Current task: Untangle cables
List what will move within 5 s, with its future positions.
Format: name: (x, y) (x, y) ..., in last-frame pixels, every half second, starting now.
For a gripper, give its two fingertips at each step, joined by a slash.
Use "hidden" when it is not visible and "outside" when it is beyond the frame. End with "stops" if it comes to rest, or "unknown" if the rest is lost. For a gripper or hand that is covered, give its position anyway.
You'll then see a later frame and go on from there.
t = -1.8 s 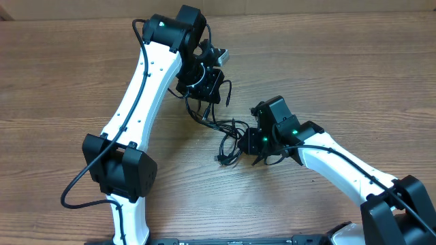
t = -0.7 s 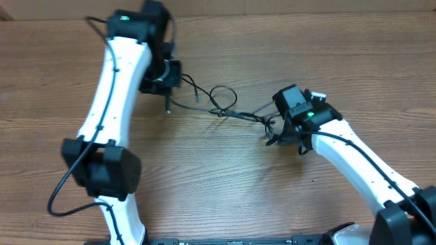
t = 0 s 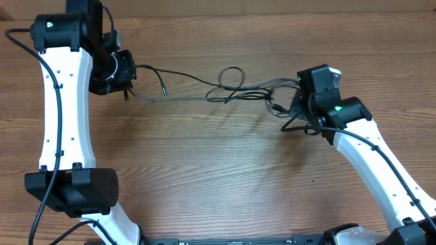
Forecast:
tangled black cables: (225, 91) (232, 114) (240, 125) (244, 125) (244, 125) (244, 125) (244, 125) (245, 125) (247, 126) (255, 130) (255, 141)
robot's left gripper: (128, 88)/(132, 87) (145, 87)/(170, 82) (189, 89)/(216, 93) (214, 109)/(241, 108) (254, 112)/(276, 120) (265, 103)/(283, 113) (261, 116)/(275, 124) (268, 123)/(276, 128) (263, 128)/(263, 128) (274, 101)/(274, 101) (274, 110)/(275, 110)
robot's right gripper: (303, 104)/(303, 104) (260, 105)/(260, 105) (296, 115)/(310, 117) (311, 111)/(332, 120) (319, 118)/(341, 130) (337, 122)/(359, 138) (337, 122)/(359, 139) (337, 123)/(359, 139) (329, 121)/(351, 137) (296, 115)/(318, 124) (287, 108)/(307, 114)

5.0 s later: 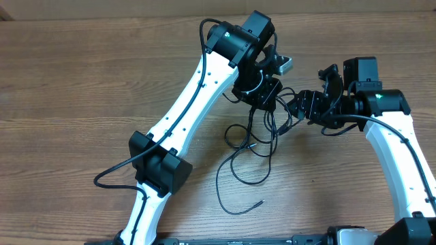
tangled black cables: (255, 141) (255, 144) (226, 133) (245, 130) (252, 129) (258, 129) (271, 126) (273, 112) (277, 118) (275, 129) (274, 134)
robot's left gripper: (274, 110)/(275, 110) (265, 112)/(265, 112) (242, 96)/(242, 96) (257, 92)/(258, 92) (266, 92)/(266, 92) (238, 96)/(238, 96) (206, 85)/(206, 85) (182, 72)/(182, 72) (126, 63)/(126, 63) (122, 64)/(149, 60) (168, 62)/(197, 66)
robot's right gripper: (287, 108)/(307, 114) (313, 116)/(321, 119) (285, 114)/(298, 119) (255, 120)/(268, 121) (265, 113)/(268, 113) (286, 119)/(286, 119) (328, 124)/(328, 124) (346, 127)/(346, 127) (361, 126)/(361, 126) (299, 111)/(300, 111) (296, 118)/(297, 119)

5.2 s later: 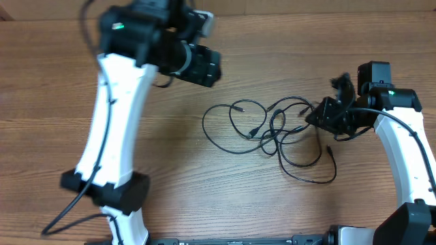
tangled black cables: (275, 134) (279, 134) (279, 134) (279, 134) (279, 134) (277, 134) (274, 132) (269, 118) (263, 104) (273, 106) (274, 109)
robot's left gripper: (195, 71)/(223, 77) (241, 89)/(264, 98) (267, 99)/(282, 107) (269, 110)/(284, 118) (275, 116)/(289, 124) (277, 122)/(280, 124) (273, 105)/(273, 105) (279, 72)/(279, 72) (257, 69)/(257, 69) (270, 73)/(270, 73) (275, 76)/(275, 76)
robot's right gripper: (309, 121)/(315, 123) (331, 128)/(363, 146) (321, 129)/(353, 145) (321, 130)/(353, 146) (321, 131)/(353, 147) (321, 132)/(353, 148) (300, 118)/(326, 133) (280, 96)/(293, 107) (280, 94)/(288, 105) (282, 96)/(286, 101) (275, 99)/(277, 101)

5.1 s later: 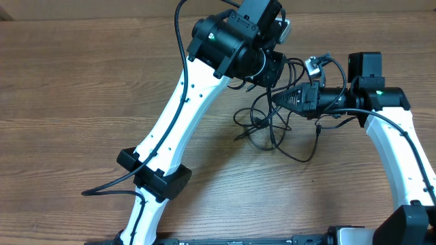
tangled black cables: (274, 109) (266, 110) (266, 109) (266, 107) (263, 107) (255, 106) (252, 106) (256, 108) (255, 108) (254, 109) (248, 106)
robot's left gripper: (274, 77)/(274, 77) (232, 73)/(232, 73) (222, 67)/(223, 67) (262, 74)/(262, 74) (269, 77)/(269, 77) (240, 76)/(241, 76) (242, 76)/(242, 77) (251, 80)/(252, 80) (259, 85)/(259, 85) (255, 84)/(255, 84) (236, 76)/(236, 76)
robot's right gripper: (274, 100)/(274, 100) (302, 119)/(302, 119) (302, 110)/(307, 112) (263, 112)/(268, 113) (264, 105)/(264, 105) (293, 105)/(293, 105) (266, 103)/(275, 105) (263, 103)/(269, 104) (263, 104)/(264, 104) (263, 106)/(263, 107) (286, 114)/(286, 114)

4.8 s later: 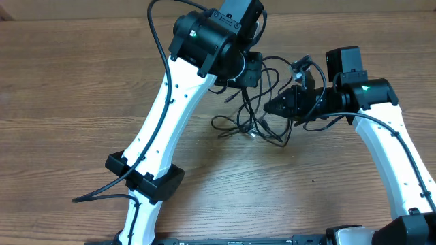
tangled black cables: (253, 109) (237, 100) (237, 100) (238, 100) (240, 102) (244, 102) (249, 104) (256, 108) (262, 112) (258, 113) (254, 113)
robot's left gripper: (245, 79)/(245, 79) (224, 69)/(224, 69) (224, 69)/(224, 69) (224, 69)/(225, 70) (233, 74)/(233, 74) (235, 75)/(235, 75) (240, 78)/(240, 78) (239, 77)/(239, 77) stops
robot's right gripper: (268, 109)/(268, 109) (331, 115)/(331, 115) (270, 112)/(286, 121) (257, 104)/(271, 118) (246, 101)/(254, 109) (254, 113)/(254, 113) (320, 125)/(320, 125) (345, 114)/(355, 122) (284, 110)/(298, 118) (243, 111)/(253, 112) (234, 95)/(242, 95)

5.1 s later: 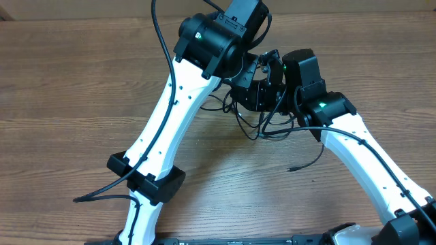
tangled black cables: (253, 112) (255, 111) (255, 110) (246, 105) (237, 99) (228, 93) (232, 99) (236, 104) (238, 106) (239, 105) (251, 101)
robot's left gripper: (236, 75)/(236, 75) (236, 75)/(236, 75) (235, 75)/(235, 75) (236, 76)/(236, 76) (232, 74)/(232, 74) (199, 57)/(199, 57) (212, 62)/(212, 62) (226, 68)/(226, 68) (231, 70)/(231, 70) (219, 66)/(219, 66) (210, 62)/(210, 62)
robot's right gripper: (234, 94)/(241, 94) (246, 88)/(249, 89) (235, 88)/(240, 89) (245, 105)/(245, 105) (304, 114)/(304, 114) (331, 101)/(339, 105) (265, 97)/(274, 100) (253, 76)/(257, 86) (244, 85)/(245, 87) (249, 98)/(249, 98) (281, 112)/(281, 112)

